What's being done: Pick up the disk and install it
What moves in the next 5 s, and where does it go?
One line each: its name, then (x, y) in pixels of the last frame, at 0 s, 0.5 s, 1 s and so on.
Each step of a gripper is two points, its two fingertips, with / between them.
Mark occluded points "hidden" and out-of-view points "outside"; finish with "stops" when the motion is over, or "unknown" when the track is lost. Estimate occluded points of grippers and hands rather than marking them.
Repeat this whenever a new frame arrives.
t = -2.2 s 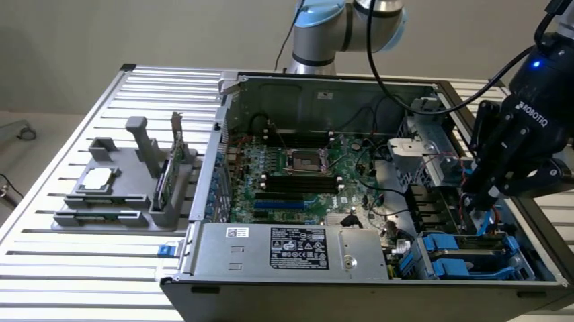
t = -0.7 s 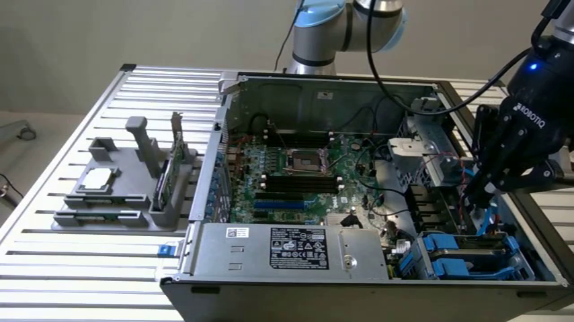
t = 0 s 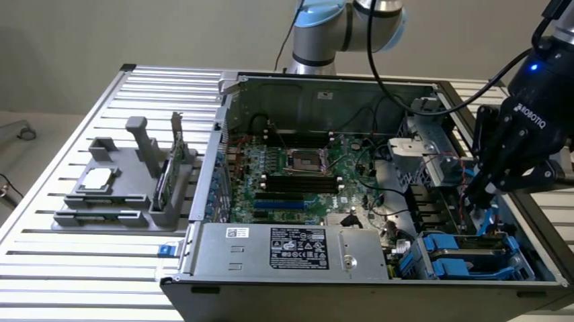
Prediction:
gripper: (477, 202)/(474, 198) (476, 205)/(474, 201) (477, 213)/(474, 209) (476, 221)/(473, 216) (473, 224)/(471, 219) (469, 227)/(466, 223) (466, 229)/(463, 224) stops

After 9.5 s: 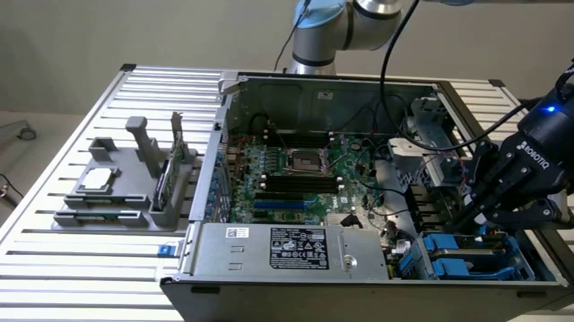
gripper: (462, 231)/(460, 227) (464, 231)/(462, 227) (464, 232)/(462, 228) (466, 231)/(464, 227) (469, 226)/(467, 222) (474, 230)/(465, 215) (472, 229)/(463, 212) (472, 227)/(463, 209) stops

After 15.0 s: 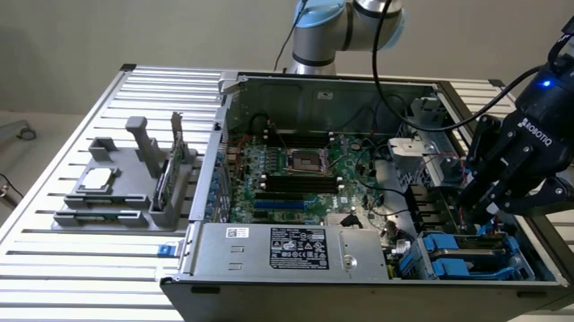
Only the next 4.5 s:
gripper: (476, 222)/(465, 205) (473, 219)/(467, 209) (472, 216)/(469, 212) (472, 217)/(470, 213) (473, 220)/(470, 216) (472, 223)/(470, 219) (470, 225)/(468, 221) (467, 228)/(465, 224) (468, 230)/(466, 226) (468, 233)/(466, 229)

